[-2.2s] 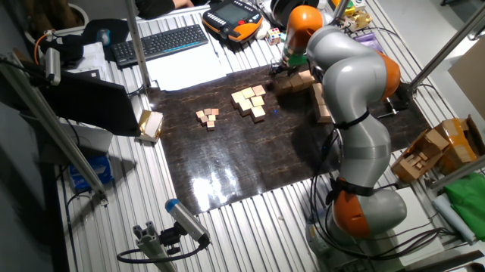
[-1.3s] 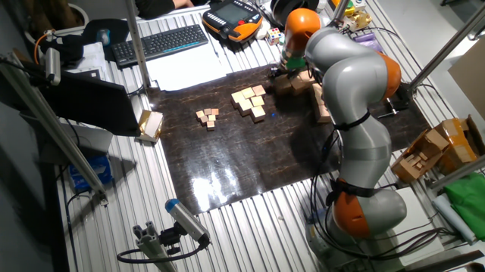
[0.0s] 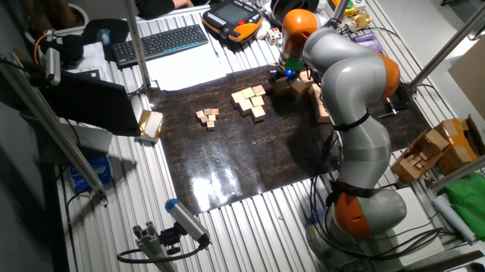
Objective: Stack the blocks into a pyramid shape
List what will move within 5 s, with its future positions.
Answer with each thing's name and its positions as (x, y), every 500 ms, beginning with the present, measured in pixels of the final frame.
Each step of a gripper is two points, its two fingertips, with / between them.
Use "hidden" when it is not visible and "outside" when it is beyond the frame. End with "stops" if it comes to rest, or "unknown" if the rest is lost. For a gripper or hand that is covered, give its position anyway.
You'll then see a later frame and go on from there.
large wooden cube: (281, 86) (283, 83) (287, 79) (295, 77) (301, 77) (303, 78) (303, 78) (305, 78) (313, 80) (323, 85) (325, 89)
gripper: (271, 83)/(286, 81) (272, 83)/(285, 81) (274, 78)/(287, 78) (283, 75)/(296, 76) (292, 74)/(306, 74) (295, 72)/(308, 72) (295, 73)/(308, 72) (294, 73)/(308, 72) (304, 74)/(318, 73) (312, 81)/(326, 80) (315, 85)/(329, 83)

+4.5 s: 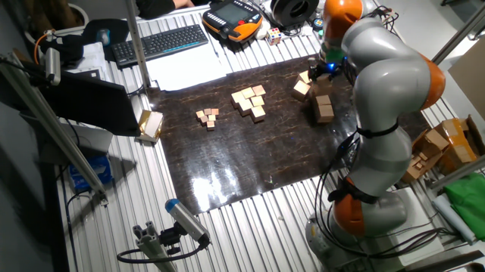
large wooden cube: (323, 85) (325, 89) (327, 91) (327, 91) (327, 92) (328, 96) (328, 98) stops
gripper: (313, 82)/(327, 81) (316, 86)/(330, 84) (316, 87)/(330, 85) (316, 87)/(330, 85) (318, 89)/(332, 88) (319, 92)/(333, 90) (319, 95)/(332, 94) stops

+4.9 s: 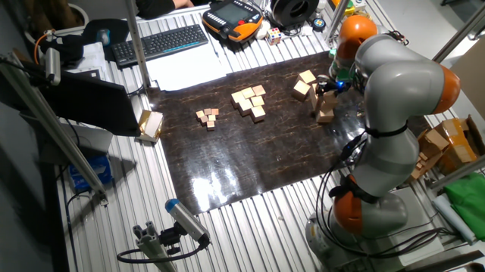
gripper: (318, 97)/(332, 96) (317, 96)/(333, 95) (315, 88)/(334, 87) (303, 83)/(322, 85) (296, 82)/(314, 86) (293, 84)/(311, 89) (291, 85)/(309, 90) stops

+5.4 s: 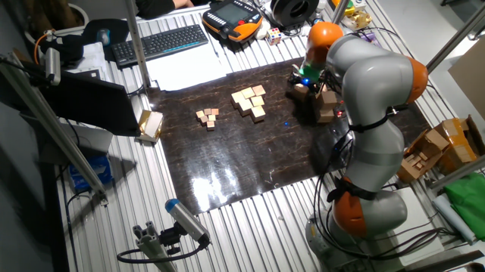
large wooden cube: (300, 92) (299, 92) (301, 90) (306, 85) (314, 81) (319, 81) (322, 83) (324, 87) stops
gripper: (291, 87)/(306, 93) (291, 87)/(304, 93) (293, 85)/(306, 90) (298, 80)/(312, 85) (307, 77)/(321, 79) (311, 79)/(325, 79) (313, 82)/(327, 80) (314, 86)/(327, 84) stops

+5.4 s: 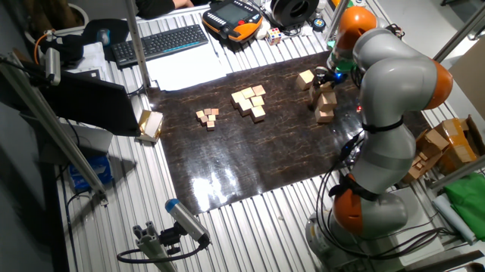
large wooden cube: (305, 80) (305, 80) (305, 80) (305, 80) (305, 80) (305, 81) (305, 81) (305, 81) (305, 81) (307, 79) (312, 74)
gripper: (314, 89)/(329, 87) (315, 84)/(331, 82) (310, 76)/(327, 74) (304, 75)/(321, 71) (301, 76)/(318, 71) (300, 78)/(315, 73) (298, 80)/(314, 74) (298, 81)/(313, 76) (299, 81)/(311, 77) (302, 76)/(313, 73) (306, 71)/(318, 69)

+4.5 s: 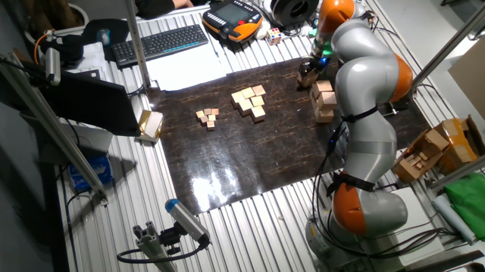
large wooden cube: (307, 79) (312, 74) (317, 71) (321, 71) (326, 74) (329, 78) (329, 82) (330, 85) (330, 88) stops
gripper: (302, 76)/(313, 73) (306, 71)/(318, 69) (310, 69)/(322, 67) (314, 68)/(327, 66) (319, 70)/(332, 68) (321, 76)/(334, 74) (321, 80)/(335, 79) (322, 84)/(335, 82) stops

